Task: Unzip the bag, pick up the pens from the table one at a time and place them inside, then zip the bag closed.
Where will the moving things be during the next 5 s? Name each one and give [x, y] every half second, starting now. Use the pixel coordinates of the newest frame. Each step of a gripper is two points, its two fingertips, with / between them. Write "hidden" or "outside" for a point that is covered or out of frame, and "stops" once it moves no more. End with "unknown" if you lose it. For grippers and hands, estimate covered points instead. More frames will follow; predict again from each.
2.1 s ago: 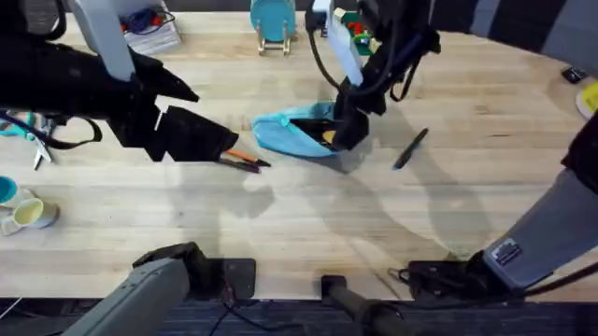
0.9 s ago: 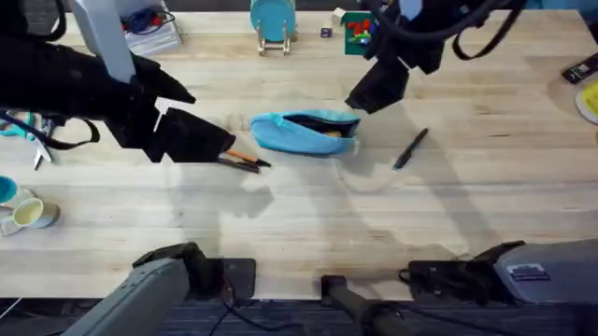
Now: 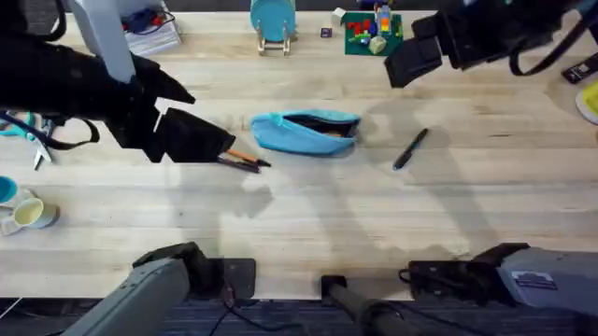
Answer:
robot's right gripper: [402, 80]/[461, 64] [424, 86]/[488, 103] [433, 88]/[492, 119] [413, 112]/[461, 141] [408, 130]/[447, 158] [397, 138]/[433, 161] [392, 134]/[426, 156] [390, 136]/[421, 159] [402, 147]/[404, 149] [402, 148]/[403, 148] [408, 153]/[408, 153]

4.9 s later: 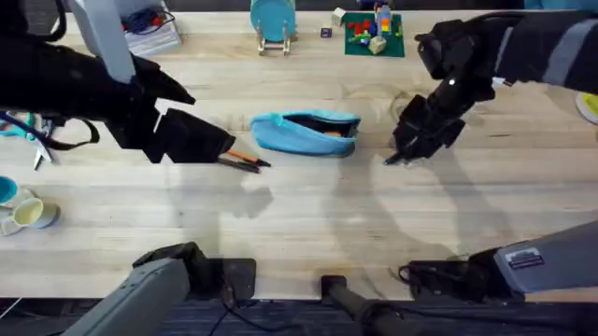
black pen with teal accents: [406, 147] [411, 124] [415, 77] [396, 61] [378, 54] [359, 63] [347, 80] [341, 98] [335, 104] [329, 111] [326, 117]
robot's right gripper: [406, 151]/[406, 152] [410, 125]/[410, 125] [415, 74]/[415, 74] [399, 56]/[399, 56] [384, 58]/[384, 58] [366, 67]/[366, 67] [356, 84]/[356, 84] [351, 101]/[351, 101] [347, 106]/[347, 106] [338, 117]/[338, 117] [336, 119]/[336, 119]

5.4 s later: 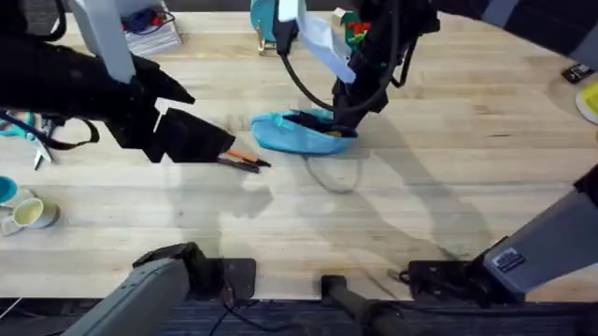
robot's right gripper: [333, 124]/[333, 124] [332, 124]/[332, 124] [328, 126]/[328, 126] [326, 124]/[326, 123] [328, 142]/[324, 106] [312, 133]/[315, 96] [311, 132]/[314, 93] [331, 93]/[339, 38] [350, 79]/[378, 17] [385, 120]/[416, 57] [393, 160]/[426, 108]

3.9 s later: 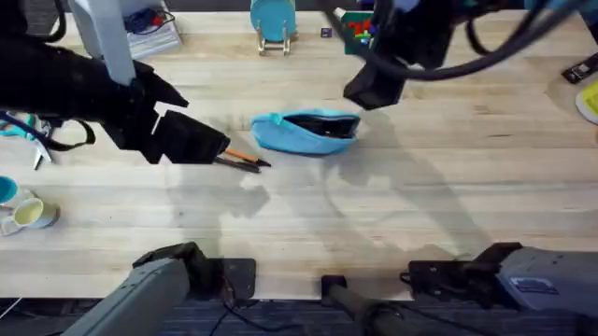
robot's left gripper: [189, 104]/[226, 136] [188, 106]/[227, 135] [188, 106]/[227, 134] [188, 107]/[227, 134] [193, 105]/[233, 126] [159, 105]/[210, 93] [164, 126]/[205, 88] [151, 160]/[183, 110] [167, 184]/[190, 136] [184, 191]/[198, 145] [211, 189]/[226, 149]
robot's right gripper: [347, 83]/[370, 23] [378, 106]/[410, 43] [395, 159]/[426, 104] [390, 157]/[429, 112] stops

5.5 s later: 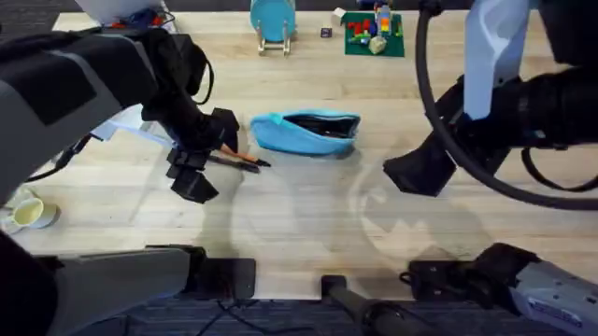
black pen with dark red accents: [232, 163] [232, 163] [232, 163] [232, 163] [231, 163] [225, 161] [213, 147] [218, 139] [238, 114] [262, 84] [284, 64]
robot's left gripper: [214, 191]/[230, 154] [213, 196]/[231, 160] [213, 194]/[232, 160] [228, 163]/[228, 163] [228, 163]/[228, 163] [219, 164]/[219, 164] [208, 145]/[208, 144] [215, 138]/[215, 137] [210, 75]/[210, 75] [239, 47]/[239, 47] [285, 69]/[285, 69]

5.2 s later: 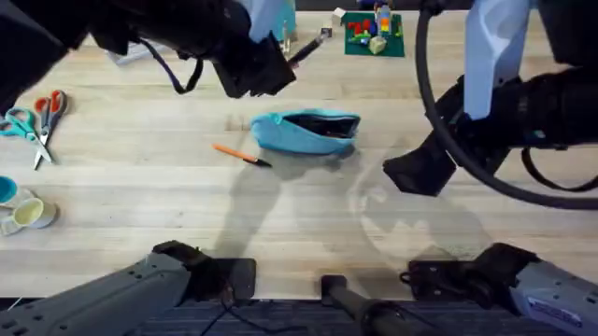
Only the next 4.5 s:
black pen with dark red accents: [292, 63] [313, 74] [321, 84] [326, 97] [326, 107] [324, 113] [322, 116] [320, 120] stops
robot's left gripper: [288, 69]/[288, 69] [308, 80]/[308, 80] [317, 88]/[317, 88] [324, 100]/[324, 100] [324, 110]/[324, 110] [323, 115]/[323, 115] [318, 121]/[318, 121] [317, 123]/[317, 123] [317, 105]/[318, 143] [317, 105]/[318, 143]

